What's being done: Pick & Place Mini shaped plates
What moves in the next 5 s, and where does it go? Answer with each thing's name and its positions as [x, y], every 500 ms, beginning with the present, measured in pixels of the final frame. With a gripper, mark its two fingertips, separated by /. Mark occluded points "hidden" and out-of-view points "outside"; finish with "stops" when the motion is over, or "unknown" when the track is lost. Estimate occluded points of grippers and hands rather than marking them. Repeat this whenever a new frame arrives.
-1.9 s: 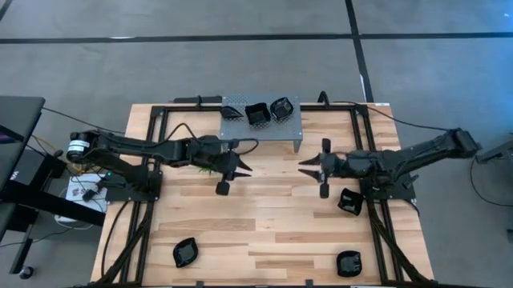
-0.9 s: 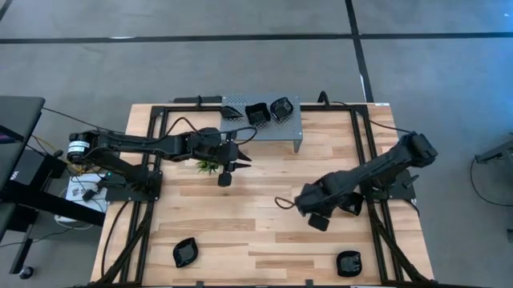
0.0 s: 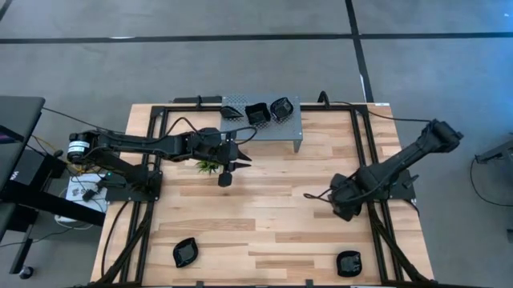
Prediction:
black square mini dish: hidden [350, 202] [350, 202] [330, 203] [277, 159] [256, 114] stops
robot's left gripper: [251, 161]/[251, 165] [251, 161]/[251, 165] [251, 161]/[251, 165] [251, 163]/[250, 167] [241, 177]/[239, 182] [231, 178]/[230, 183] [232, 173]/[231, 178] [232, 173]/[231, 178] [230, 175]/[229, 179] [232, 193]/[232, 197] [196, 226]/[198, 229]
robot's right gripper: [347, 200]/[350, 196] [339, 213]/[345, 203] [342, 217]/[345, 210] [327, 219]/[327, 218] [276, 179]/[276, 179] [264, 122]/[264, 121] [260, 120]/[260, 119] [260, 122]/[260, 118] [275, 140]/[275, 136] [295, 182]/[294, 177] [294, 179]/[294, 174]

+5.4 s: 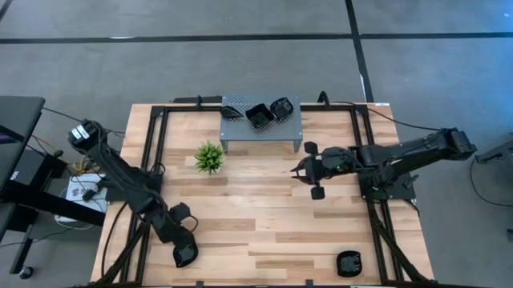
black leaf-shaped mini plate: [185, 252] [191, 249] [209, 231] [221, 207] [220, 209] [222, 209] [223, 209] [224, 208] [227, 205] [244, 195] [271, 150]
robot's left gripper: [181, 238]/[184, 240] [183, 244]/[184, 245] [206, 221]/[206, 221] [217, 197]/[217, 197] [215, 200]/[216, 201] [219, 200]/[220, 200] [219, 201]/[220, 202] [223, 199]/[223, 200] [225, 190]/[227, 194] [227, 185]/[229, 189] [229, 195]/[229, 200]
robot's right gripper: [291, 177]/[291, 172] [286, 174]/[286, 168] [276, 181]/[274, 174] [250, 212]/[243, 204] [235, 214]/[231, 209] [233, 217]/[228, 213] [236, 216]/[231, 211] [233, 214]/[233, 213] [235, 213]/[235, 213] [249, 212]/[249, 212] [281, 153]/[281, 153]

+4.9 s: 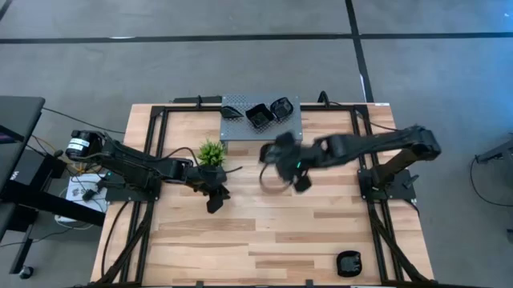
black leaf-shaped mini plate: [270, 154] [275, 134] [280, 114] stops
robot's left gripper: [229, 193]/[230, 197] [230, 196]/[230, 200] [230, 196]/[231, 200] [230, 196]/[231, 200] [230, 196]/[231, 200] [230, 196]/[231, 200] [231, 196]/[231, 200] [231, 195]/[231, 200] [234, 177]/[234, 182] [234, 182]/[235, 187] [235, 182]/[235, 187]
robot's right gripper: [275, 167]/[275, 167] [288, 122]/[288, 122] [288, 118]/[288, 118] [291, 113]/[290, 111] [287, 120]/[286, 117] [297, 134]/[297, 131] [319, 211]/[319, 211] [322, 218]/[322, 218] [330, 233]/[330, 233] [328, 251]/[328, 250] [341, 257]/[341, 254]

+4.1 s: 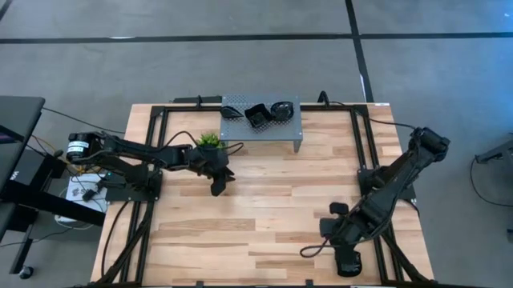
black leaf-shaped mini plate: [349, 263] [349, 263] [349, 263] [349, 263] [327, 251] [305, 239] [284, 226] [284, 176] [285, 125] [285, 105] [285, 107]
robot's right gripper: [332, 239]/[332, 239] [332, 250]/[332, 250] [341, 258]/[342, 254] [344, 260]/[345, 251] [344, 253]/[345, 246] [330, 252]/[330, 252] [292, 222]/[292, 222] [287, 145]/[287, 145] [285, 106]/[285, 106] [286, 102]/[286, 102] [286, 103]/[286, 99]

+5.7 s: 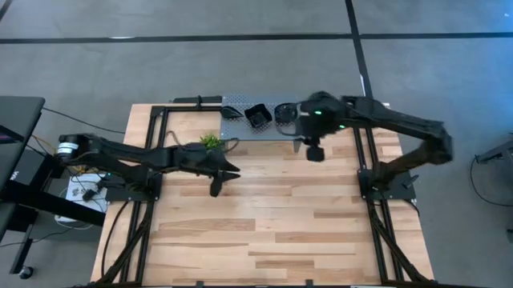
robot's left gripper: [240, 172]/[240, 177] [204, 161]/[204, 167] [195, 159]/[194, 165] [200, 161]/[200, 166] [205, 165]/[205, 170] stops
robot's right gripper: [293, 138]/[293, 134] [312, 146]/[312, 143] [317, 153]/[318, 151] stops

